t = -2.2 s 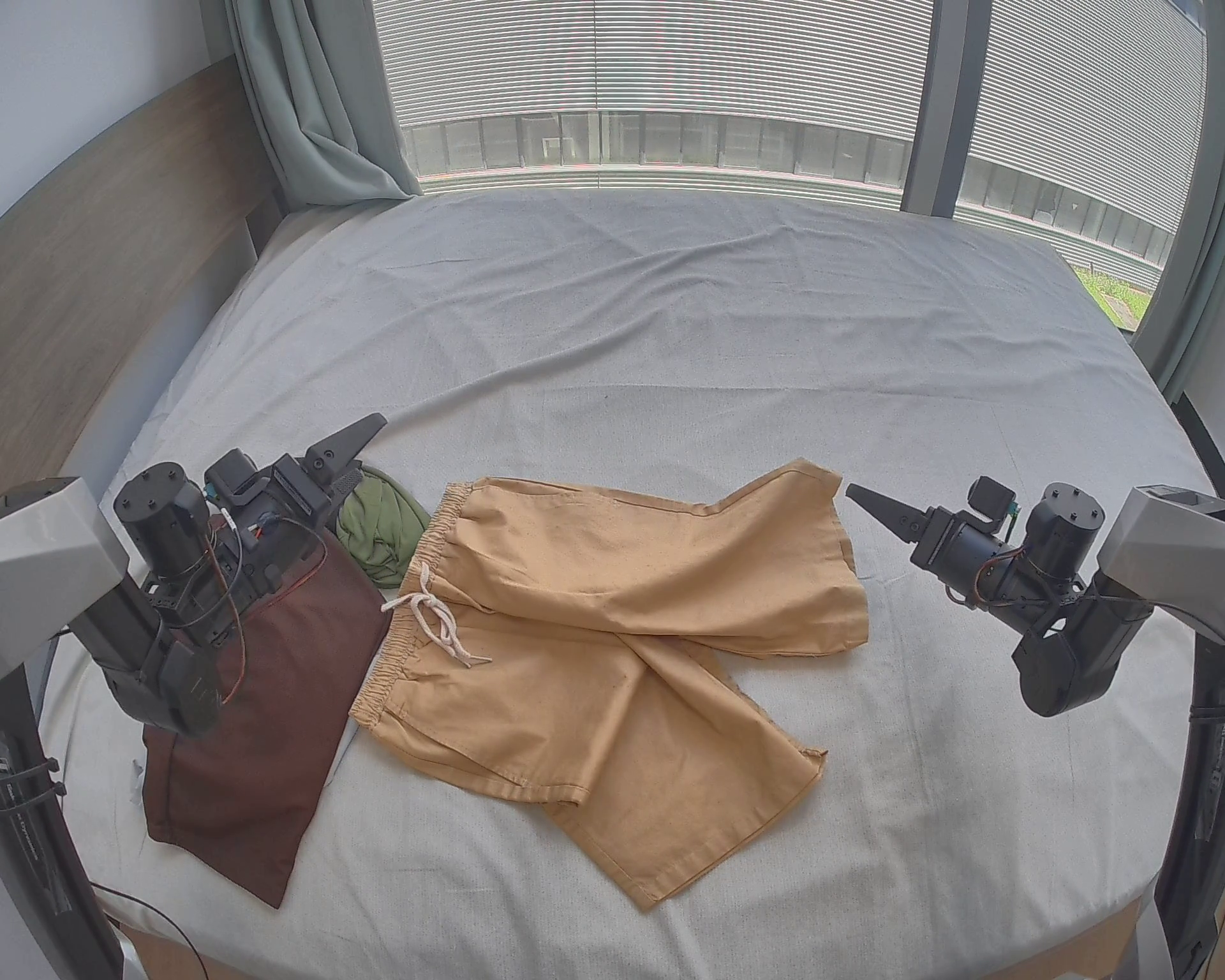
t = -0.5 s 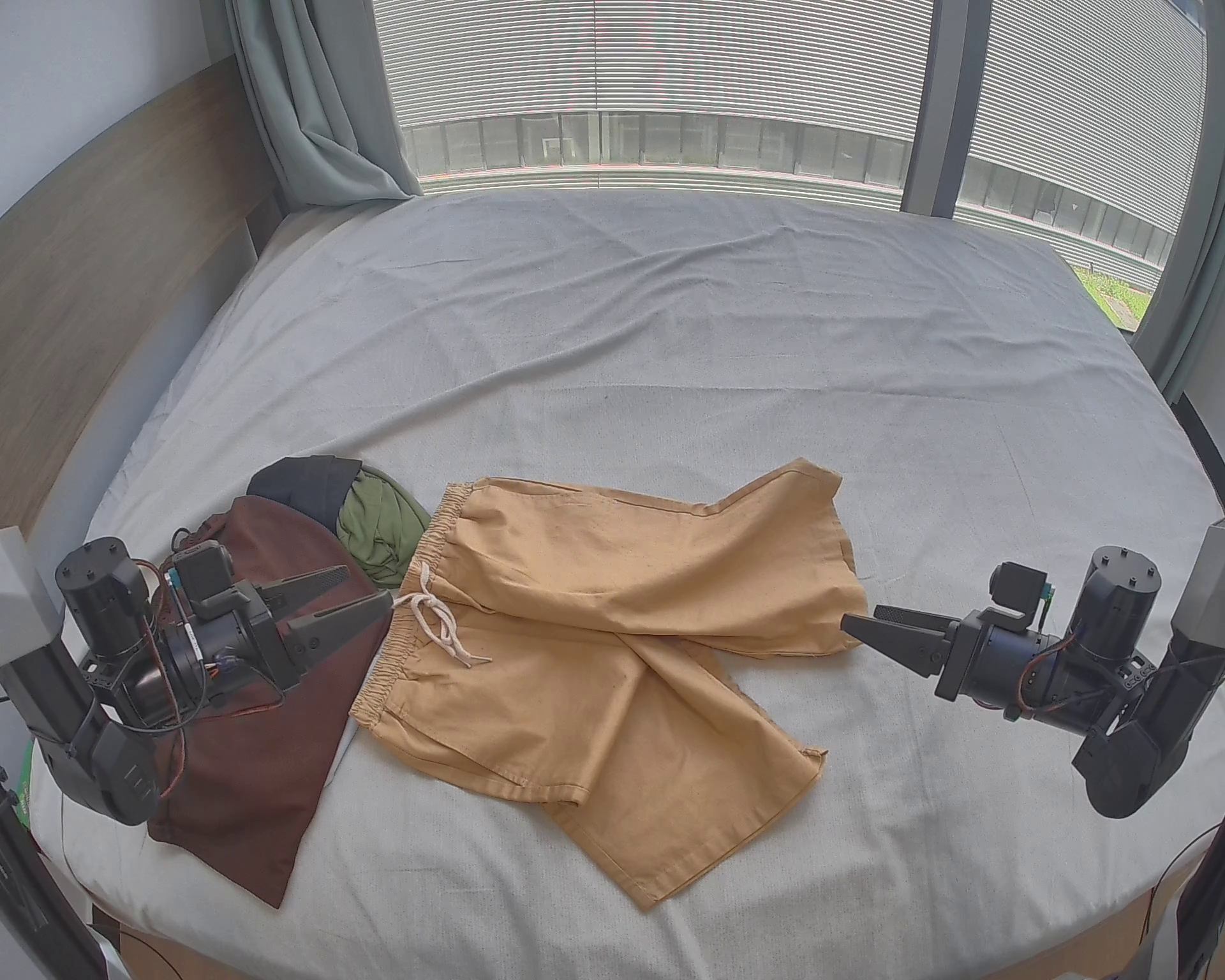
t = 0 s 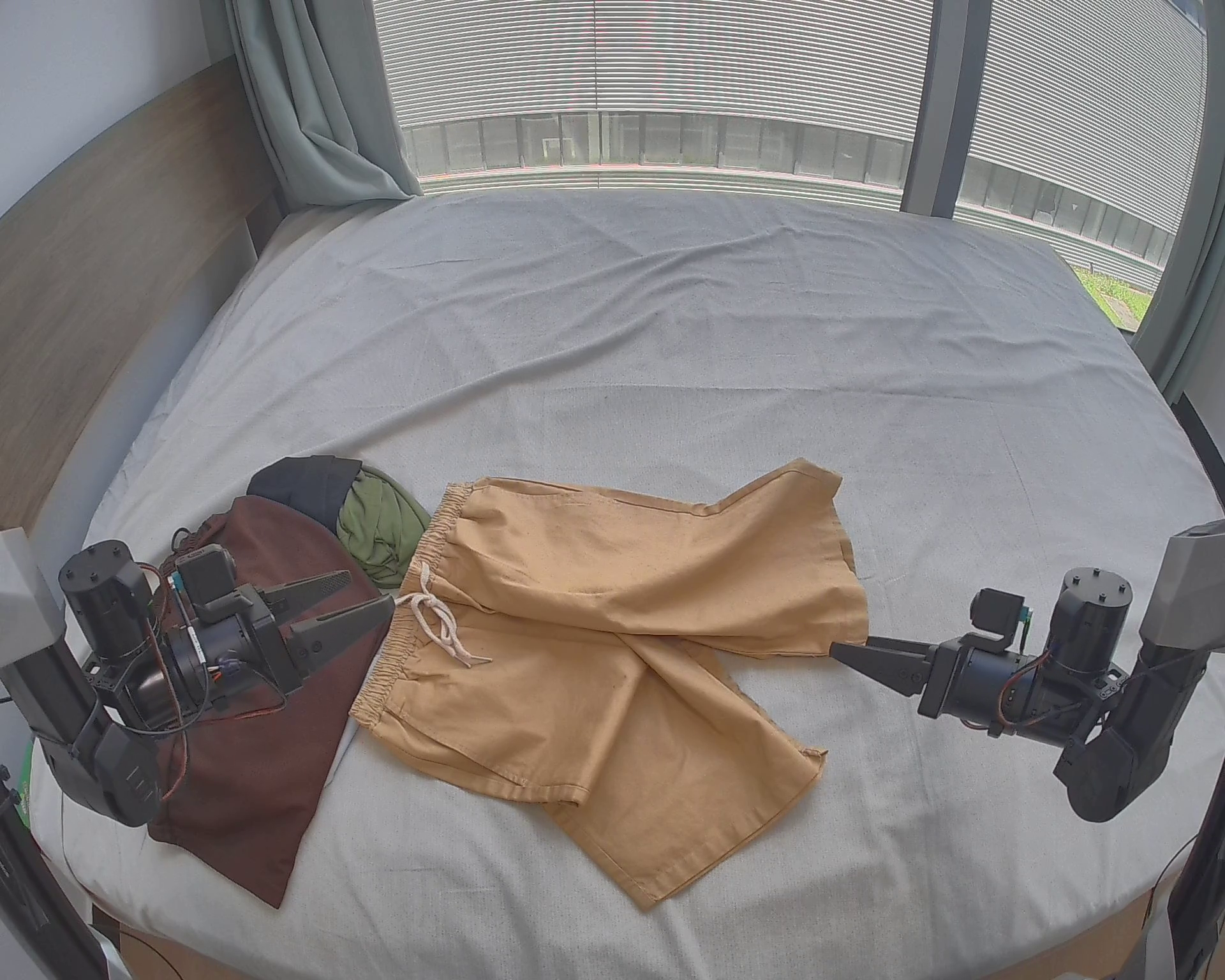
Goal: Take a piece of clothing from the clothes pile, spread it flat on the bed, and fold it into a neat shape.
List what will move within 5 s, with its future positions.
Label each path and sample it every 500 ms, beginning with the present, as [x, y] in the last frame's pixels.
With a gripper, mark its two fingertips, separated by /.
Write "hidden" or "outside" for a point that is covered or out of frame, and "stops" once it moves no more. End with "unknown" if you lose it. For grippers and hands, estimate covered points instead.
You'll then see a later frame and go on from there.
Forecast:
robot's right gripper: [835, 644]/[870, 638] [818, 698]/[860, 688] [820, 636]/[863, 648] [827, 639]/[840, 642] [842, 653]/[845, 654] [844, 662]/[847, 663] [843, 672]/[846, 672] [821, 679]/[869, 686] [799, 728]/[848, 736] [789, 746]/[820, 760] [810, 735]/[812, 736]

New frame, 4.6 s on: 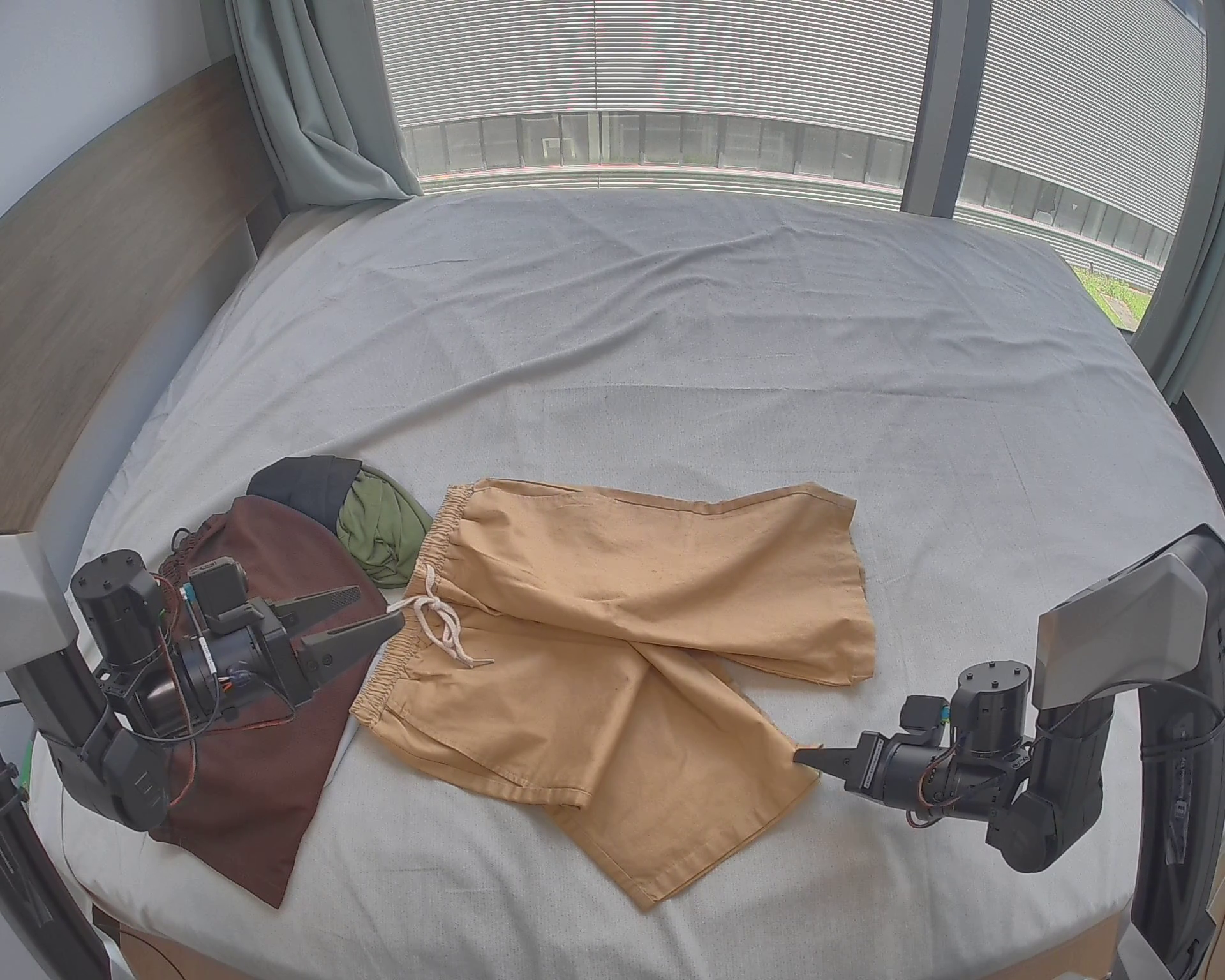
robot's right gripper: [797, 752]/[810, 757] [820, 717]/[822, 718] [853, 659]/[855, 660] [846, 646]/[848, 647] [845, 644]/[850, 646] [830, 655]/[880, 662] [813, 742]/[864, 737] [795, 801]/[846, 794] [771, 840]/[821, 829] [762, 844]/[807, 837] [787, 834]/[789, 834]

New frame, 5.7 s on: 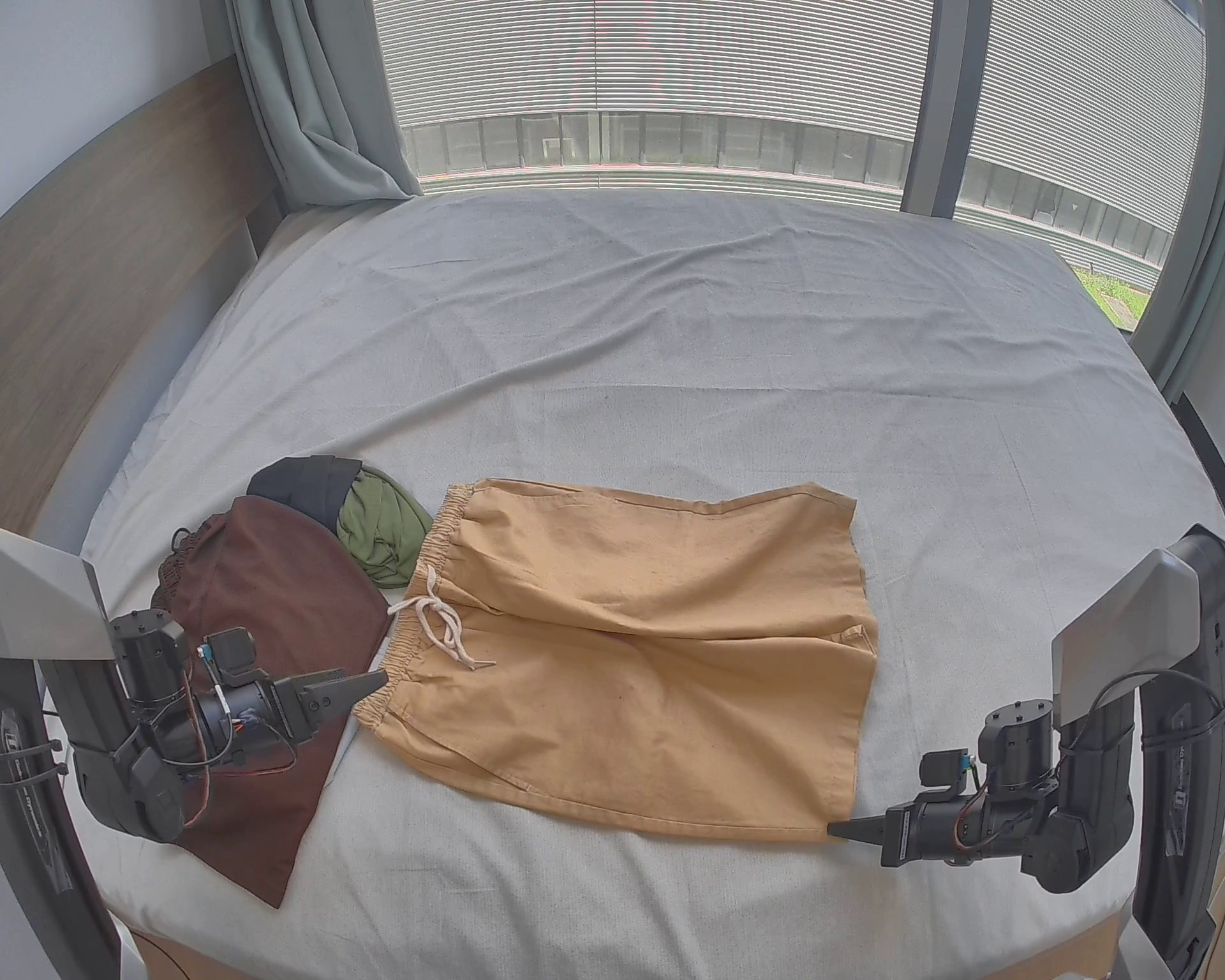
tan drawstring shorts: [641, 658] [641, 658] [641, 658] [641, 658] [642, 668] [644, 678] stops
robot's left gripper: [345, 674]/[384, 678] [344, 699]/[386, 698] [357, 709]/[403, 706] [375, 708]/[398, 706] [391, 739]/[395, 739] [390, 787]/[393, 788] [385, 787]/[395, 790] [371, 782]/[418, 793] [396, 793]/[400, 794] stops
robot's right gripper: [831, 825]/[834, 825] [833, 823]/[835, 823] [832, 822]/[835, 821] [832, 822]/[835, 821] [849, 825]/[851, 825] [871, 840]/[874, 838] [871, 845]/[876, 842] [846, 855]/[897, 830] [843, 858]/[892, 832] [834, 858]/[882, 831] [853, 843]/[857, 841]

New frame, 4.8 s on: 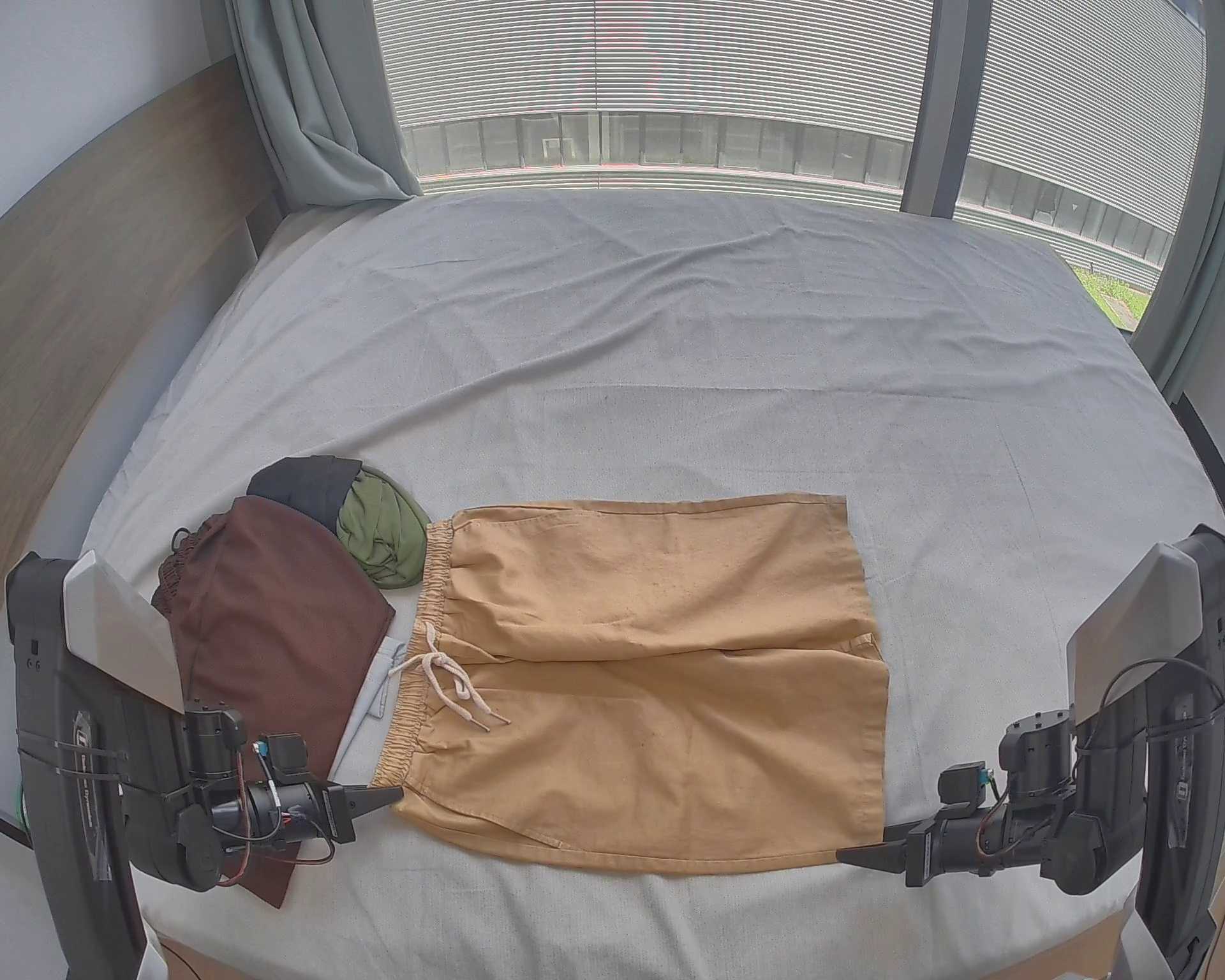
tan drawstring shorts: [645, 683] [645, 685] [641, 691] [642, 688] [643, 685] [643, 680] [643, 670] [644, 657] [645, 640] [647, 623] [647, 608]
robot's left gripper: [397, 793]/[401, 794] [398, 799]/[402, 800] [380, 812]/[383, 814] [386, 804]/[390, 807] [389, 785]/[392, 787] [390, 749]/[393, 751] [386, 720]/[389, 721] [379, 691]/[382, 691] [371, 659]/[374, 659] [368, 645]/[371, 644] [365, 615]/[368, 614]
robot's right gripper: [838, 852]/[871, 834] [857, 850]/[860, 849] [863, 852]/[866, 850] [863, 844]/[865, 842] [865, 826]/[867, 824] [875, 790]/[877, 788] [885, 759]/[887, 756] [898, 732]/[900, 729] [904, 719]/[906, 716] [911, 687]/[913, 684] [904, 627]/[906, 626]

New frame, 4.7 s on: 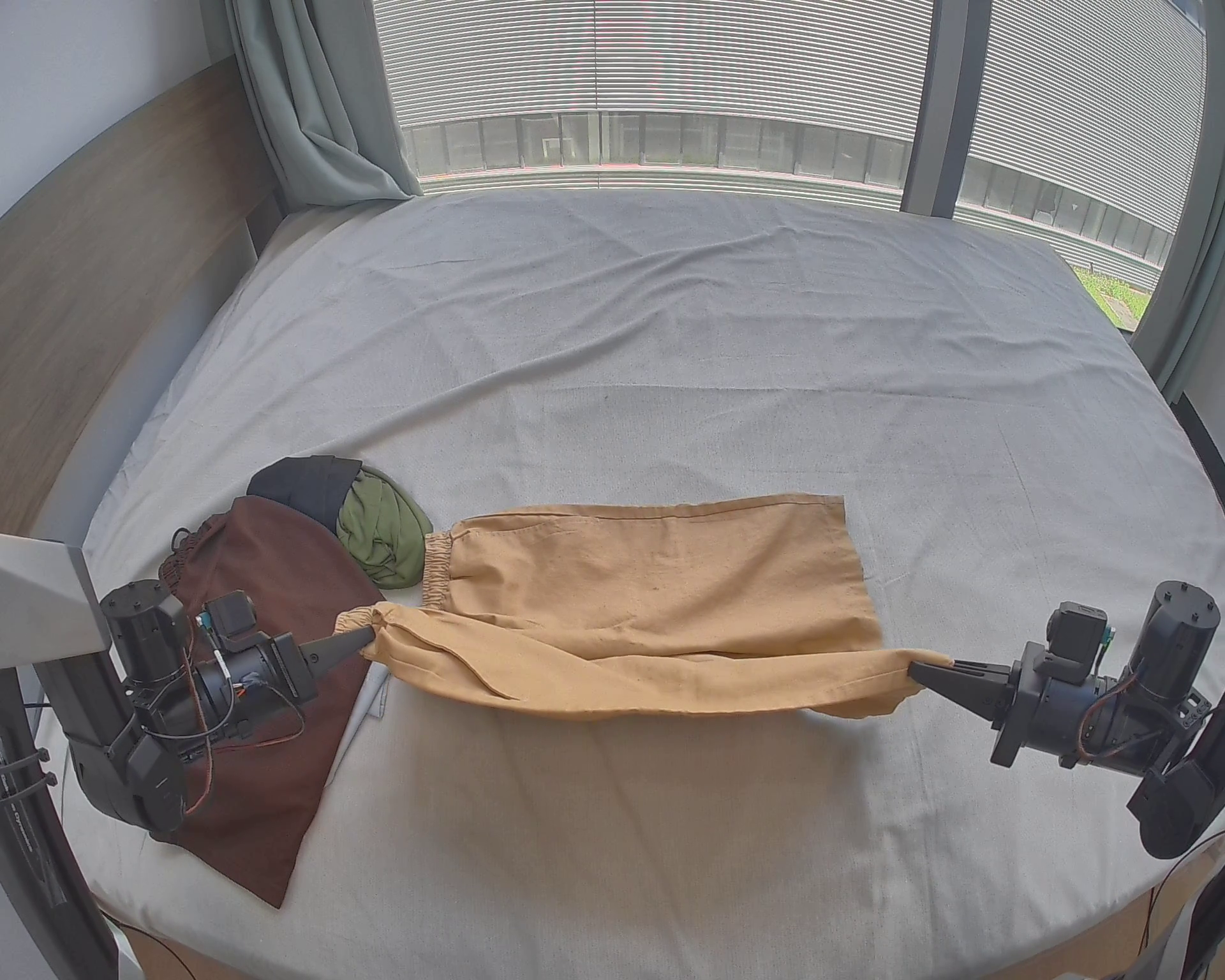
tan drawstring shorts: [647, 616] [646, 605] [645, 598] [645, 590] [648, 582] [650, 573] [651, 567] [652, 569] stops
robot's left gripper: [368, 635]/[371, 634] [364, 598]/[367, 596] [361, 571]/[363, 569] [374, 530]/[378, 527] [384, 520]/[387, 517] [389, 511]/[392, 508] [396, 505]/[400, 503] [412, 504]/[414, 501] [424, 507]/[427, 504] [432, 504]/[435, 501] [414, 509]/[447, 471]
robot's right gripper: [913, 665]/[915, 663] [896, 602]/[898, 601] [887, 576]/[889, 575] [881, 534]/[883, 534] [878, 495]/[880, 495] [866, 484]/[868, 485] [848, 470]/[850, 471] [840, 469]/[842, 469] [834, 474]/[835, 474] [833, 477]/[837, 478] [814, 481]/[850, 484]

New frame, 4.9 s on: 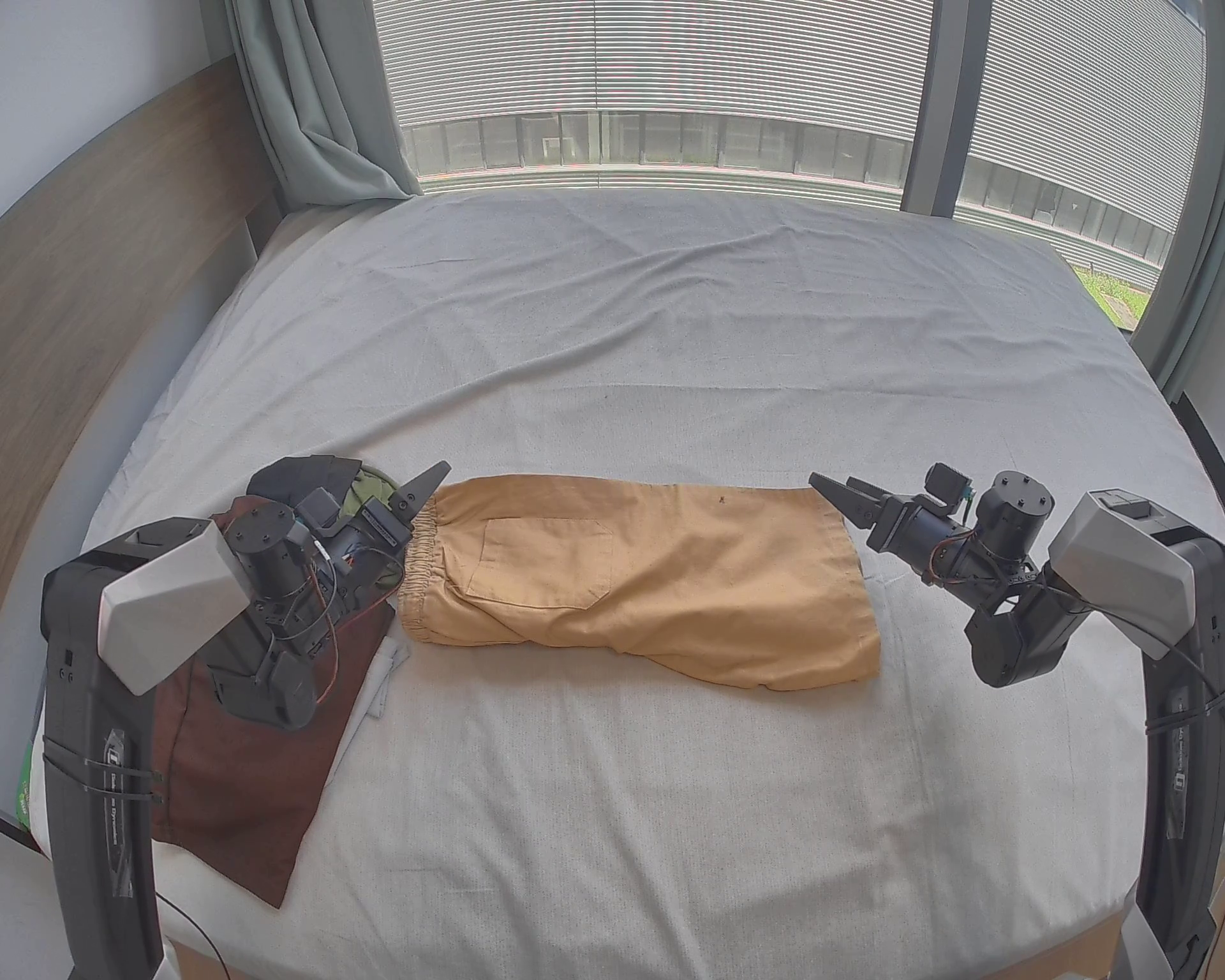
robot's left gripper: [415, 509]/[448, 471] [399, 521]/[433, 479] [371, 499]/[415, 466] [353, 464]/[405, 450] [359, 492]/[419, 526] [362, 509]/[423, 558] stops
robot's right gripper: [815, 476]/[851, 479] [823, 521]/[859, 525] [831, 567]/[869, 567] [823, 564]/[860, 558] [807, 586]/[846, 576] [768, 666]/[814, 656] [756, 705]/[803, 698] [750, 693]/[799, 699] [746, 634]/[792, 657] [739, 625]/[782, 647] [762, 646]/[764, 648]

